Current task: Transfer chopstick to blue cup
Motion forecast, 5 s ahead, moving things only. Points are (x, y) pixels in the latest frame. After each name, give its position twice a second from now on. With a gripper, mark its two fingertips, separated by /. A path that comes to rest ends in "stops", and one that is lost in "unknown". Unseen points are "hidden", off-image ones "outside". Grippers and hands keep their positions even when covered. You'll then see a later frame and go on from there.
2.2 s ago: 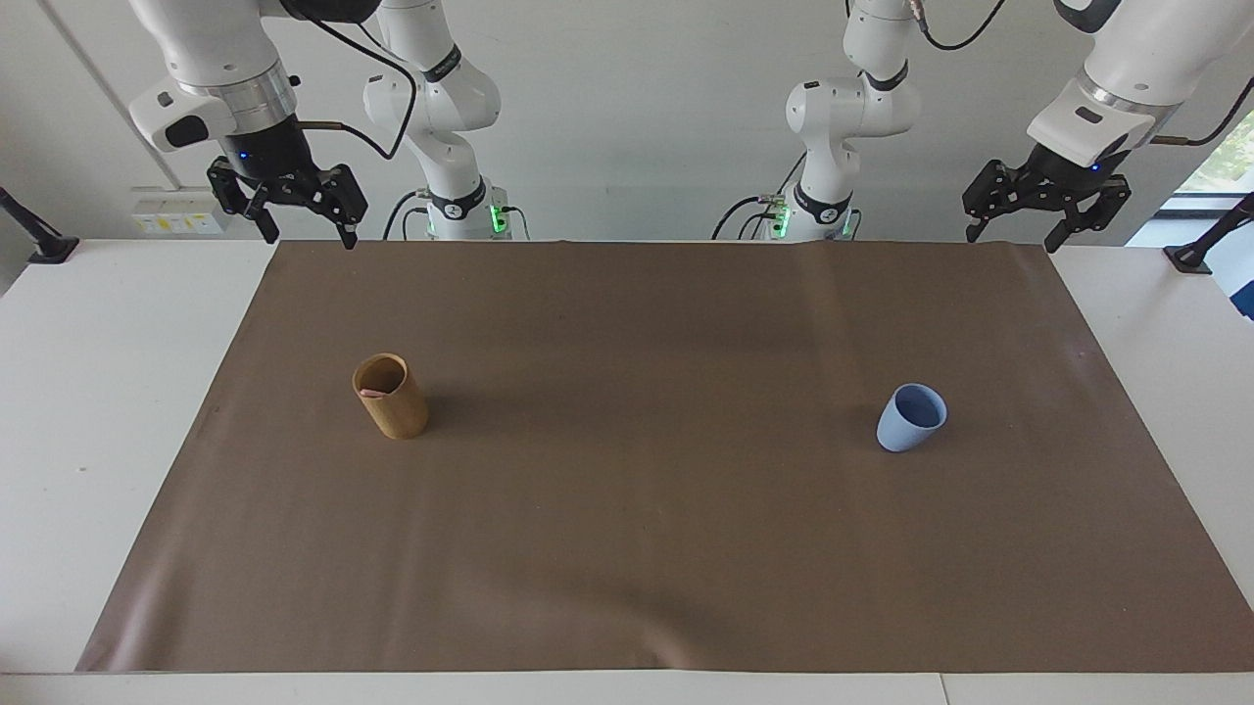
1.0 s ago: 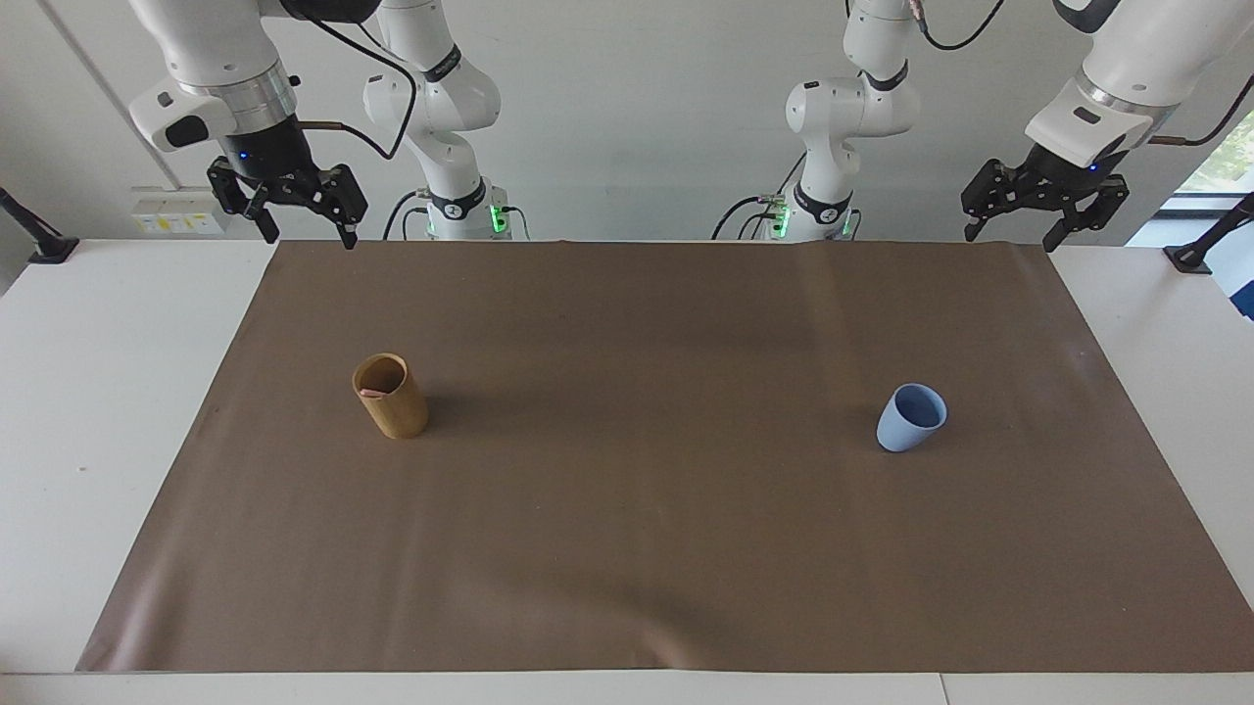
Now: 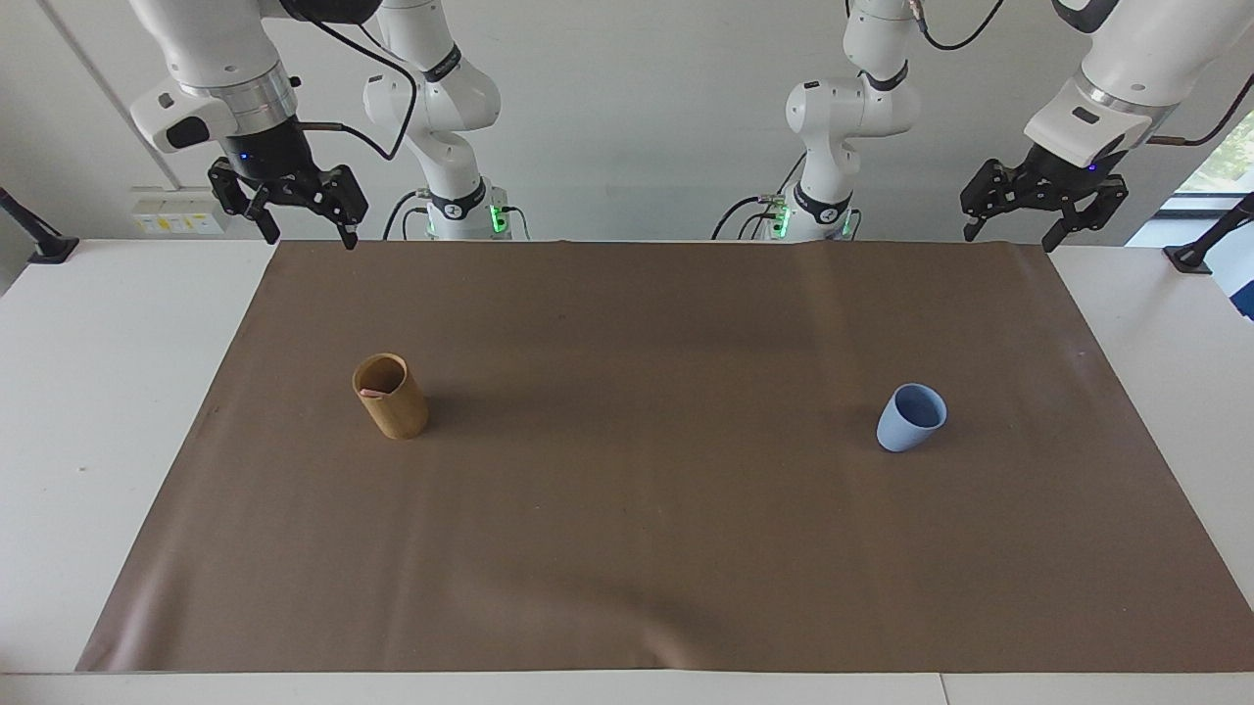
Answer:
blue cup: (911, 417) (911, 417) (911, 417) (911, 417) (911, 417) (911, 417) (911, 417) (906, 417) (803, 413) (695, 376) (652, 360)
robot's left gripper: (975, 235)/(1048, 244) (976, 235)/(1049, 244) (980, 242)/(1055, 251) (967, 283)/(1038, 292) (940, 354)/(1005, 363) (920, 401)/(980, 408) (922, 423)/(960, 427) (929, 424)/(932, 425) (823, 416)/(826, 416) (704, 375)/(706, 375) (667, 363)/(669, 363)

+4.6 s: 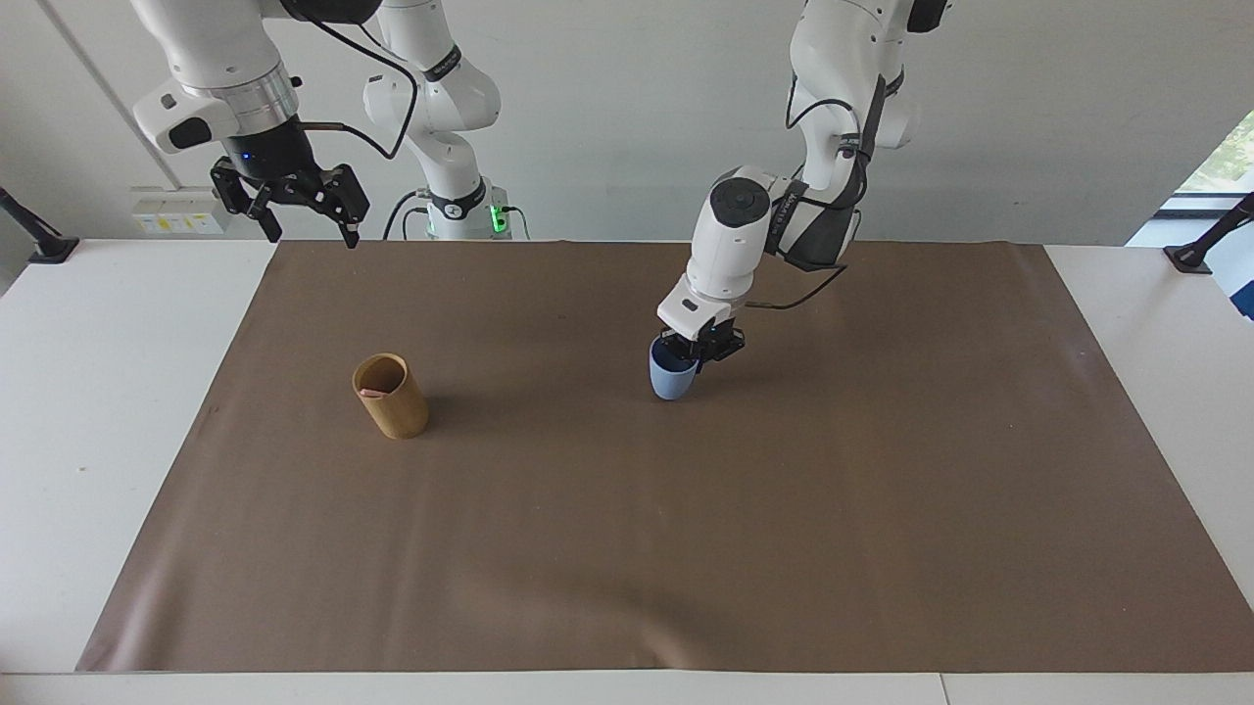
blue cup: (674, 368) (647, 358) stops
robot's left gripper: (691, 370)/(693, 370) (663, 362)/(667, 363) (651, 349)/(696, 352) (750, 319)/(808, 324) (898, 281)/(967, 290) (971, 239)/(1046, 245) stops
robot's right gripper: (279, 237)/(351, 242) (279, 237)/(351, 243) (279, 238)/(351, 243) (281, 248)/(354, 251) (314, 323)/(385, 316) (329, 362)/(397, 344) (343, 382)/(407, 365) (350, 388)/(389, 377) (353, 399)/(391, 389) (371, 399)/(380, 397) (369, 399)/(376, 397)

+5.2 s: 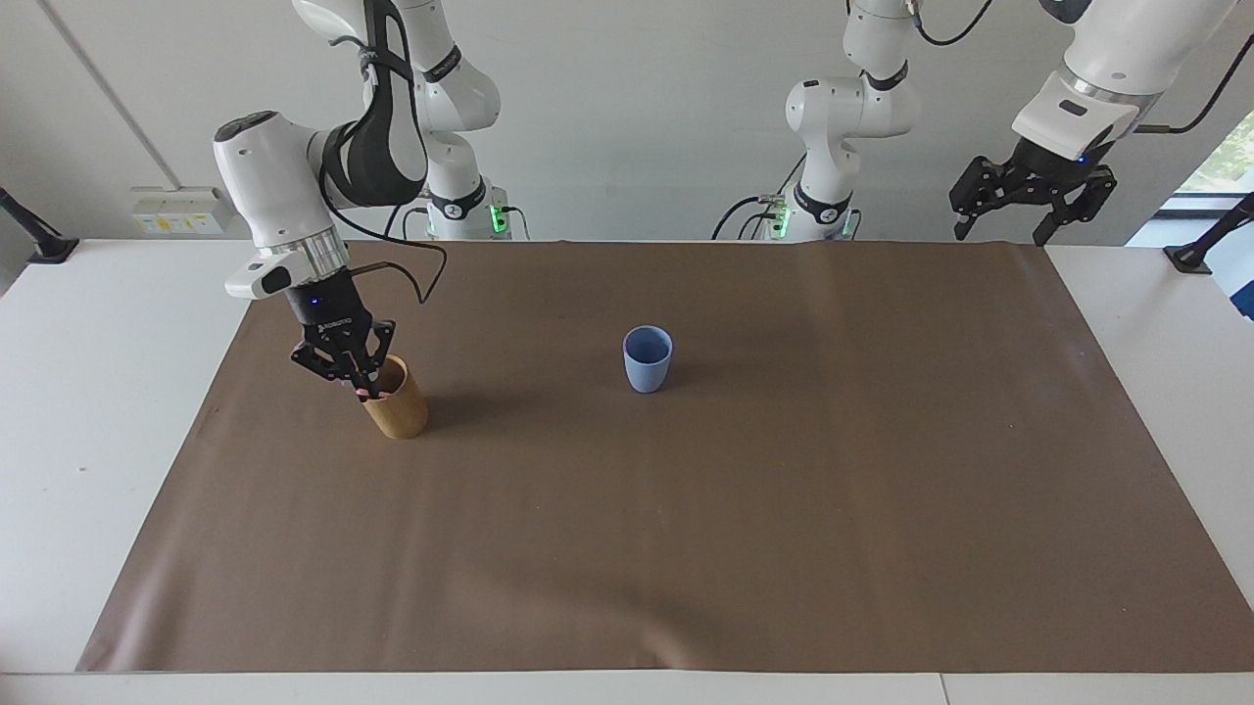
pink chopstick: (380, 396) (361, 323) (364, 309) (525, 287) (585, 291) (648, 322) (654, 339) (651, 356) stops
robot's right gripper: (364, 390)/(371, 388) (345, 322)/(352, 319) (403, 294)/(410, 291) (529, 280)/(536, 278) (615, 294)/(621, 292) (658, 321)/(665, 319) (659, 340)/(665, 338) (651, 355)/(658, 354) (630, 356)/(673, 346) (530, 331)/(600, 330) (428, 271)/(499, 279)

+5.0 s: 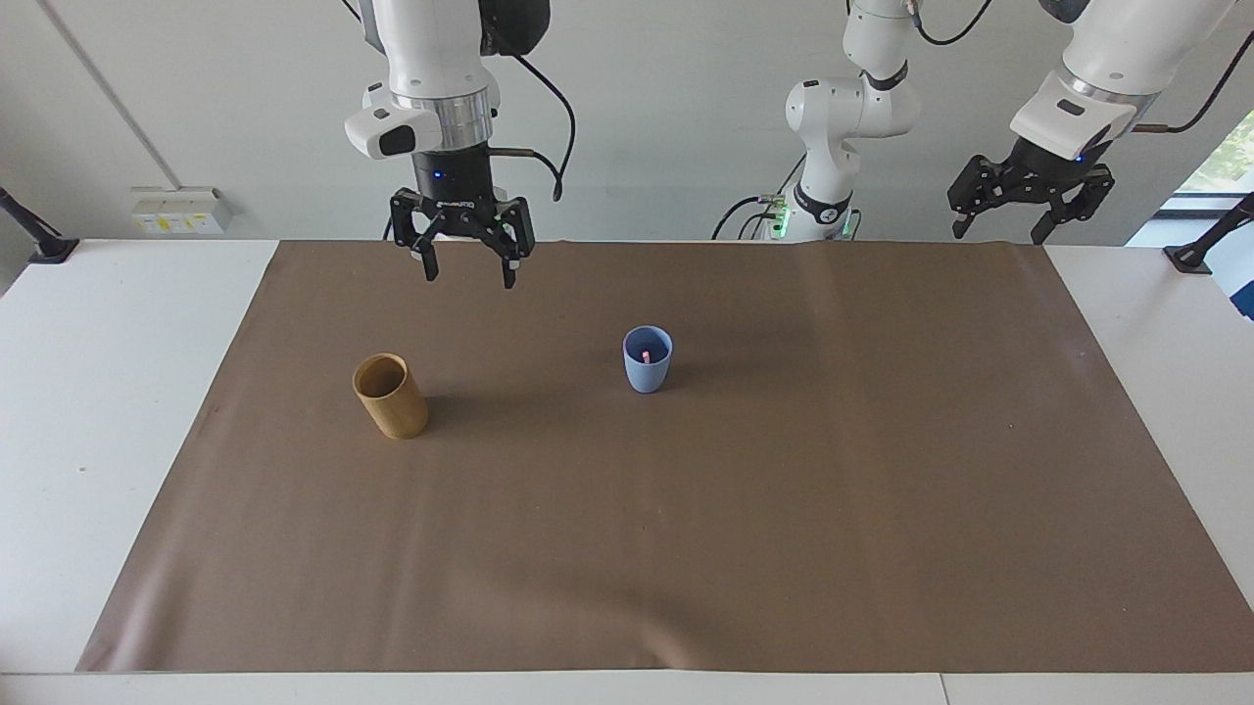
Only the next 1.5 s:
robot's right gripper: (423, 268)/(494, 276) (326, 235)/(396, 246) (283, 223)/(352, 234) (277, 221)/(347, 230)

